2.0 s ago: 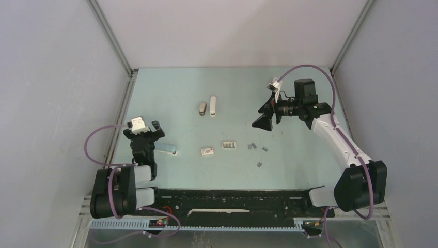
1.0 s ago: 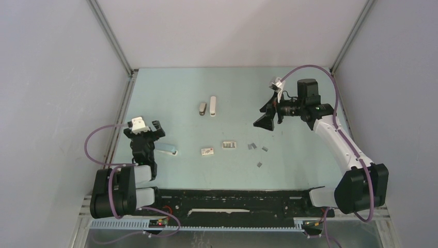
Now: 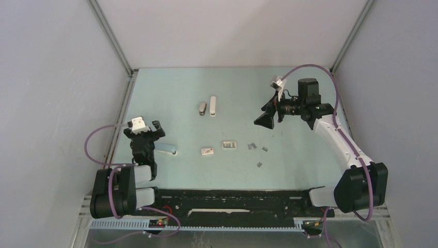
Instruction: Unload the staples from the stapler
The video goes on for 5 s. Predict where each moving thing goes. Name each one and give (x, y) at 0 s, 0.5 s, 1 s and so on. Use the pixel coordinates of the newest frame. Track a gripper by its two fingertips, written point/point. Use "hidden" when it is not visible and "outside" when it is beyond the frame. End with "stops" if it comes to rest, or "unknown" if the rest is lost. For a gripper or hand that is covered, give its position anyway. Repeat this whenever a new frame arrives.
robot's right gripper: (255, 121)/(262, 109) (255, 121)/(262, 109) (255, 121)/(262, 109) (255, 121)/(262, 109) (255, 121)/(262, 109) (256, 120)/(264, 108) (253, 131)/(261, 117) (253, 144)/(260, 131) (252, 145)/(260, 132) (252, 145)/(260, 132) (254, 145)/(259, 139)

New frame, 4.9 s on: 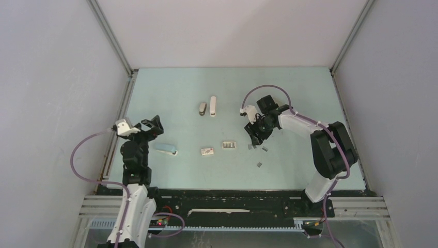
grey staple strip: (254, 145) (254, 145) (254, 145) (255, 144) (256, 143) (256, 141) (254, 138) (248, 138) (240, 139) (237, 139) (234, 139)
robot's left gripper: (140, 123)/(157, 116) (144, 123)/(157, 113) (149, 123)/(161, 114) (157, 124)/(168, 115) (158, 120)/(169, 112) (164, 122)/(175, 115) (195, 130)/(206, 127) (214, 121)/(218, 120) (222, 131)/(223, 131) (224, 138)/(225, 138) (227, 141)/(227, 141)
robot's right gripper: (253, 144)/(259, 138) (253, 146)/(258, 141) (253, 147)/(257, 143) (255, 144)/(257, 141) (255, 142)/(258, 138) (254, 141)/(256, 138) (254, 140)/(255, 139) (245, 132)/(246, 131) (238, 136)/(239, 135) (236, 135)/(237, 135) (233, 137)/(233, 136)

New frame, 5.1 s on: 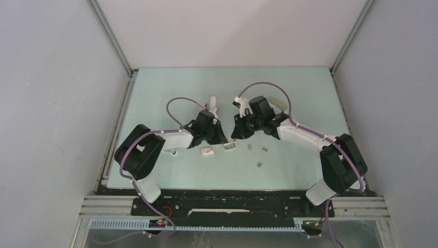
grey staple strip: (233, 140) (232, 142) (231, 145) stops
robot's left gripper: (227, 141)/(227, 141) (225, 140)/(226, 140) (207, 133)/(210, 133) (203, 133)/(209, 133) stops
robot's right gripper: (232, 136)/(233, 136) (231, 139)/(232, 138) (228, 141)/(230, 141) (226, 142)/(227, 141) (227, 144)/(228, 144) (226, 145)/(228, 144) (225, 145)/(228, 144) (226, 144)/(229, 142) stops

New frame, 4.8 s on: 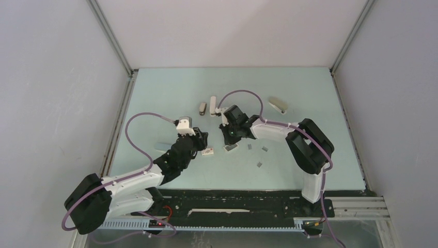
robot's left gripper: (200, 133)/(207, 133) (198, 131)/(207, 131) (187, 127)/(205, 127) (192, 130)/(210, 131) stops
robot's right gripper: (226, 143)/(226, 143) (228, 135)/(235, 126) (253, 139)/(263, 126) (250, 136)/(255, 131) (249, 140)/(254, 137) (249, 144)/(254, 140) (260, 143)/(265, 138) (262, 149)/(266, 143) stops

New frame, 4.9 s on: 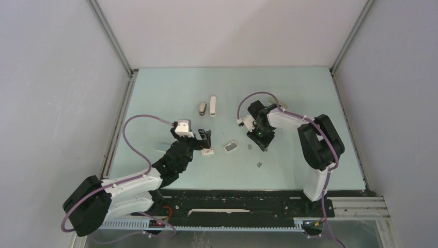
grey staple strip: (265, 149) (265, 149) (265, 149) (265, 148) (263, 146) (253, 142) (250, 139) stops
robot's left gripper: (192, 129)/(210, 130) (192, 129)/(210, 130) (192, 129)/(210, 130) (192, 129)/(210, 130) (196, 130)/(213, 133) (222, 136)/(233, 139) (240, 138)/(245, 140) (248, 138)/(250, 138) (249, 138)/(250, 138) stops
robot's right gripper: (263, 150)/(266, 146) (263, 150)/(266, 146) (262, 150)/(265, 146) (262, 149)/(264, 147) (263, 143)/(263, 143) (251, 139)/(251, 139) (249, 135)/(249, 135) stops

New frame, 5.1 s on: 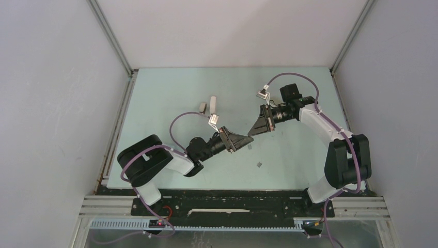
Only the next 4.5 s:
grey staple strip: (250, 138) (250, 138) (250, 137) (250, 136) (250, 135) (250, 134) (250, 134) (250, 134) (241, 138) (230, 143)
robot's left gripper: (252, 138)/(253, 138) (252, 138)/(253, 138) (252, 138)/(253, 138) (251, 136)/(252, 136) (251, 136)/(252, 135) (251, 136)/(252, 135) (251, 136)/(252, 135) (252, 136)/(252, 135) (249, 138)/(250, 138) (232, 144)/(233, 144)
robot's right gripper: (249, 134)/(249, 134) (249, 134)/(249, 134) (249, 135)/(249, 135) (250, 132)/(250, 132) (250, 131)/(250, 131) (250, 129)/(250, 129) (250, 130)/(250, 130) (250, 130)/(250, 130) (255, 127)/(255, 127) (256, 126)/(261, 122)

